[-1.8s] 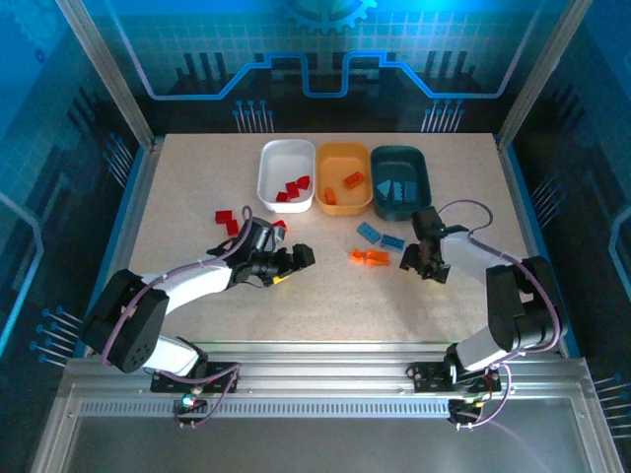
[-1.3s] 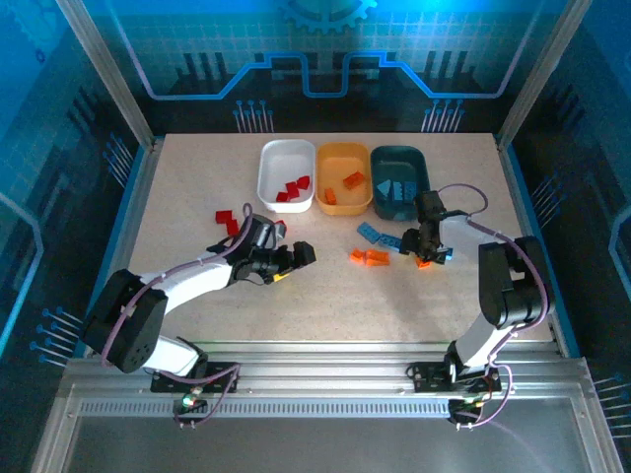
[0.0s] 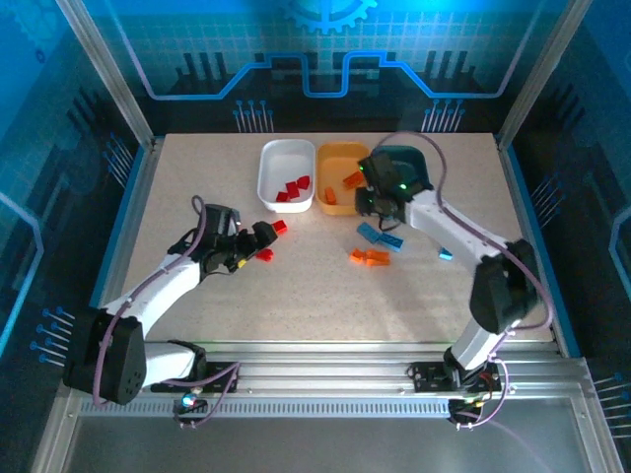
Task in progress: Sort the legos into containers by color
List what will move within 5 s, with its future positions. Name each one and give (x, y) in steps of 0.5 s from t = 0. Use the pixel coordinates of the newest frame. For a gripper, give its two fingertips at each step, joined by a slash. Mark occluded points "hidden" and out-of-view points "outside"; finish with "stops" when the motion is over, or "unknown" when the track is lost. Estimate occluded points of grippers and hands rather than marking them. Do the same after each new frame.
robot's left gripper: (249, 256)/(274, 238) (241, 266)/(266, 247) (245, 273)/(267, 251) (230, 241)/(250, 225) (225, 246)/(250, 237) (233, 250)/(255, 245) (238, 256)/(252, 252) (245, 253)/(254, 251) (281, 179)/(290, 178) (282, 180)/(296, 177) (276, 200)/(302, 191)
robot's right gripper: (364, 204)/(374, 204) (335, 188)/(344, 187) (333, 190)/(352, 187) (352, 221)/(373, 218) (364, 238)/(385, 235) (364, 238)/(386, 234) (364, 239)/(386, 236) (368, 244)/(389, 241) (378, 254)/(400, 252) (398, 251)/(423, 253) (382, 261)/(409, 262)

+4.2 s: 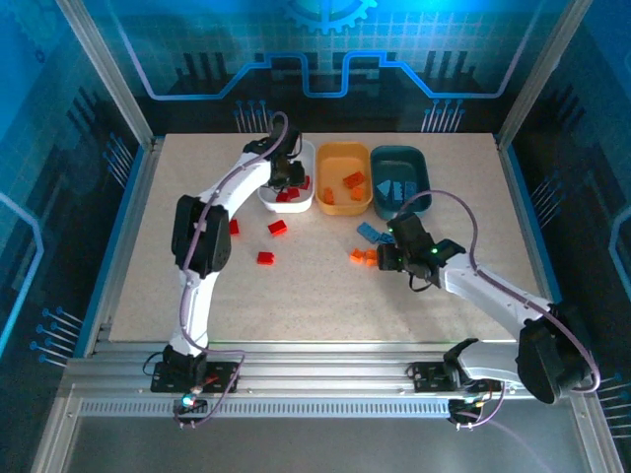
long orange lego brick: (377, 258) (377, 258) (377, 258) (378, 260) (380, 263) (383, 273) (385, 282) (385, 277) (381, 270) (374, 268) (372, 268)
long blue lego brick: (390, 242) hidden hidden hidden hidden hidden (419, 236) hidden hidden hidden hidden
robot's left gripper: (288, 183)/(297, 182) (281, 181)/(303, 176) (269, 218)/(297, 207) (258, 264)/(284, 250) (262, 265)/(288, 251) (267, 264)/(293, 252) (274, 266)/(300, 254) (273, 268)/(299, 256) (271, 268)/(297, 257) (271, 270)/(297, 258) (276, 268)/(301, 256)
robot's right gripper: (385, 256)/(407, 254) (399, 251)/(424, 254) (374, 262)/(402, 263) (380, 236)/(380, 236) (384, 246)/(384, 246) (391, 268)/(392, 268) (392, 288)/(417, 287) (382, 290)/(410, 286) (376, 264)/(400, 260) (373, 258)/(396, 256) (365, 274)/(387, 268)

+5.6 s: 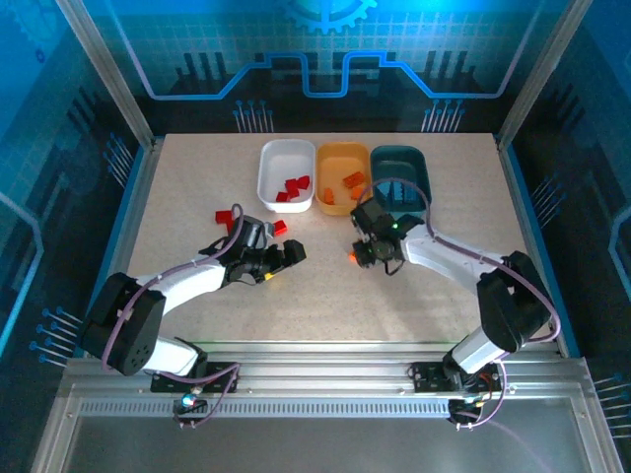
long blue lego brick: hidden hidden (369, 233) hidden hidden hidden hidden (415, 202) stops
robot's left gripper: (279, 270)/(304, 257) (272, 268)/(297, 256) (272, 268)/(296, 256) (287, 272)/(311, 262) (293, 268)/(317, 258) (294, 265)/(318, 256) (303, 258)/(326, 248) (326, 257)/(349, 248) (329, 260)/(352, 251) (329, 272)/(351, 263) (326, 273)/(348, 265)
robot's right gripper: (364, 257)/(373, 253) (342, 197)/(351, 195) (336, 191)/(356, 187) (360, 237)/(383, 230) (359, 238)/(377, 231) (364, 241)/(372, 239) (385, 202)/(394, 200) (396, 190)/(414, 189) (417, 215)/(440, 221) (407, 233)/(432, 246) (406, 231)/(428, 244)

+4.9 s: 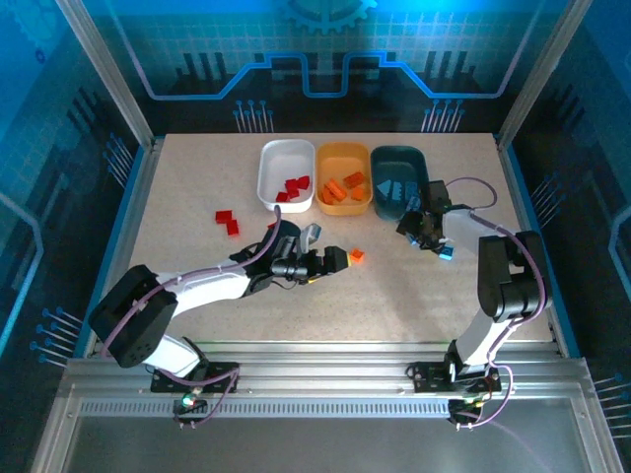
red lego brick: hidden hidden (265, 258) (265, 258) hidden hidden hidden (269, 259) (270, 259) (276, 252) (289, 209)
long blue lego brick: (419, 236) hidden hidden hidden (400, 204) hidden hidden hidden hidden hidden hidden
robot's left gripper: (327, 272)/(349, 264) (325, 274)/(348, 266) (297, 258)/(324, 250) (248, 254)/(277, 240) (251, 269)/(274, 261) (250, 268)/(270, 264) (257, 252)/(273, 251) (256, 253)/(276, 253) (265, 256)/(278, 257) (270, 255)/(282, 256) (292, 193)/(305, 194)
robot's right gripper: (405, 231)/(428, 243) (412, 235)/(424, 242) (421, 231)/(430, 236) (394, 185)/(409, 187) (394, 189)/(416, 192) (393, 204)/(416, 207) (393, 205)/(416, 209) (393, 205)/(415, 208) (392, 206)/(415, 210) (393, 208)/(415, 211) (391, 216)/(413, 220)

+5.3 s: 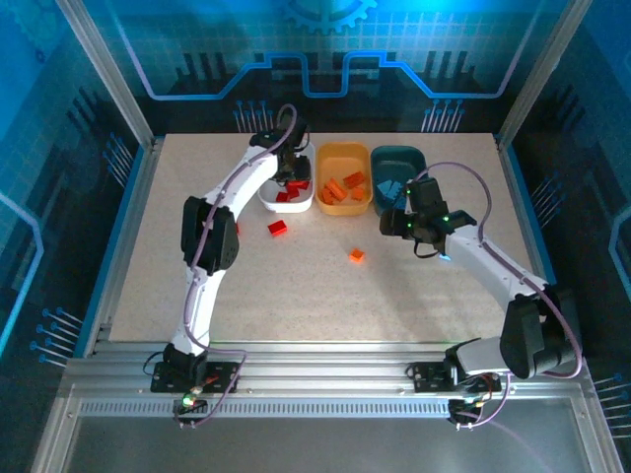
small orange lego brick: (357, 256) (357, 256) (357, 256) hidden hidden (348, 193) stops
robot's left gripper: (289, 177)/(303, 177) (281, 178)/(307, 176) (252, 231)/(284, 224) (250, 260)/(280, 250) (248, 261)/(278, 252) (248, 263)/(278, 254) (251, 259)/(281, 249) (259, 240)/(285, 234) (262, 219)/(289, 221) (272, 220)/(294, 223) (283, 233)/(297, 236)
robot's right gripper: (387, 223)/(409, 225) (361, 238)/(388, 236) (346, 253)/(373, 256) (338, 253)/(358, 257) (341, 249)/(351, 249) (335, 174)/(345, 174) (337, 173)/(357, 171) (417, 216)/(441, 224) (415, 234)/(438, 242) stops

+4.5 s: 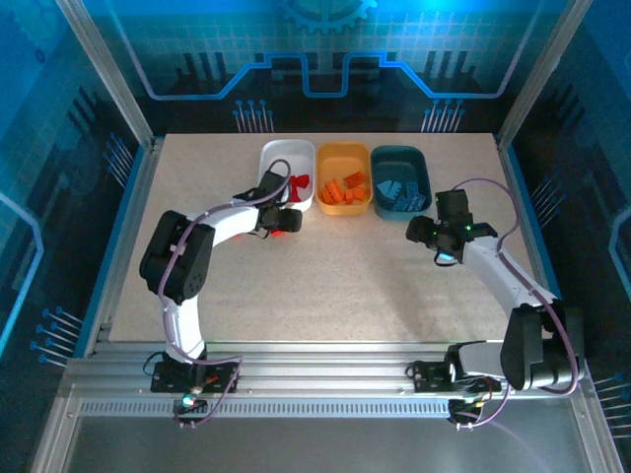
red lego brick: (278, 228) hidden hidden hidden hidden (281, 191) stops
small blue lego brick: (446, 253) (446, 253) (446, 253) (446, 253) (446, 253) (446, 253) (444, 252) (440, 251) (423, 218) (414, 205) (409, 198)
robot's left gripper: (272, 220)/(294, 223) (283, 233)/(297, 236) (289, 231)/(297, 233) (296, 172)/(305, 173) (276, 181)/(303, 181) (257, 203)/(288, 196) (246, 248)/(275, 237) (241, 249)/(269, 237) (239, 249)/(266, 235) (232, 255)/(256, 236) (226, 239)/(249, 221)
robot's right gripper: (414, 231)/(437, 240) (415, 230)/(438, 238) (415, 229)/(438, 238) (426, 235)/(447, 246) (427, 234)/(449, 247) (432, 246)/(456, 260) (434, 242)/(453, 252) (437, 243)/(445, 248) (422, 222)/(430, 225) (402, 180)/(418, 185) (398, 189)/(419, 195)

